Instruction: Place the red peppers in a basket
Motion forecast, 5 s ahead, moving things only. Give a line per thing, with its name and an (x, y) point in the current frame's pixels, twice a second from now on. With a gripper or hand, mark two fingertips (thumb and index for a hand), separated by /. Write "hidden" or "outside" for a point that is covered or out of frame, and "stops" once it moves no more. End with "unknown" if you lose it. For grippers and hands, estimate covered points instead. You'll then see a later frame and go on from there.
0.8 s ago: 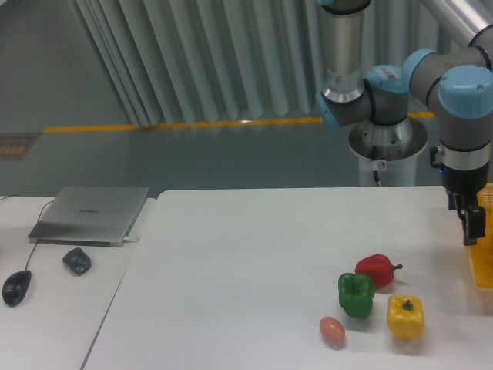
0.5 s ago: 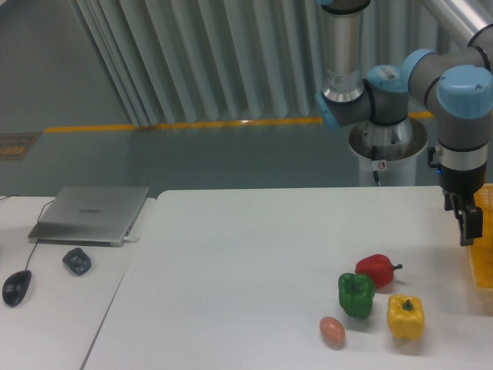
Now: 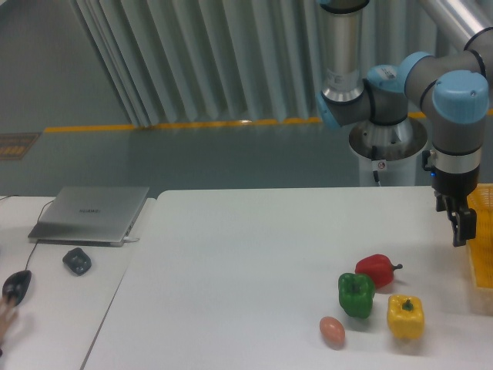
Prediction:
red bell pepper: (376, 271) (376, 271) (376, 271) (376, 271) (376, 271) (376, 271) (376, 272) (376, 272) (376, 272) (380, 266) (386, 259)
human hand: (2, 305)/(10, 295) (3, 287)/(14, 275) (4, 279)/(16, 265) (3, 280)/(15, 267) (3, 280)/(15, 267) (3, 280)/(15, 267) (3, 280)/(15, 267) (3, 280)/(15, 267) (3, 280)/(15, 267) (4, 280)/(17, 266) (5, 279)/(20, 265)
gripper: (457, 242)/(440, 211) (433, 250)/(409, 220) (419, 258)/(394, 230) (391, 269)/(374, 238) (388, 271)/(375, 240) (386, 277)/(373, 245) (385, 280)/(372, 248) (387, 285)/(374, 252) (388, 287)/(375, 254) (387, 286)/(376, 258) (389, 278)/(381, 259)

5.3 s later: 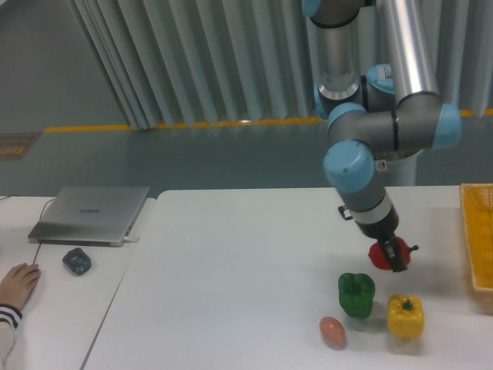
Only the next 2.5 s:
red bell pepper: (390, 254) hidden hidden hidden hidden (488, 243)
gripper: (401, 263)/(393, 243) (435, 246)/(428, 225) (474, 240)/(469, 219) outside outside (491, 256)/(477, 222)

